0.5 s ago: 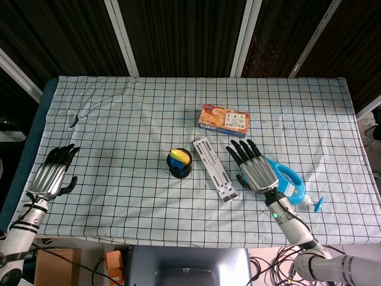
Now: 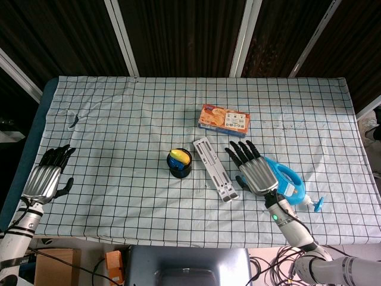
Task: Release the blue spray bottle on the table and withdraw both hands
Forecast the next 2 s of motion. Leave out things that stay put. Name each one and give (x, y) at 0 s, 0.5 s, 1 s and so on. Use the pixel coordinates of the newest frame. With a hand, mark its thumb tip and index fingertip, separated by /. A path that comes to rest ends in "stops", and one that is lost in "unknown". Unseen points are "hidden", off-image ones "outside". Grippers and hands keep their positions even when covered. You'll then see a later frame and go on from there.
left robot hand: (71, 178)/(75, 148) (64, 187)/(67, 157) (54, 206)/(58, 176) (52, 221)/(56, 192) (52, 220)/(55, 191)
right robot hand: (237, 176)/(226, 148) (247, 178)/(236, 149) (278, 184)/(268, 156) (288, 191)/(278, 168) (285, 192)/(274, 169)

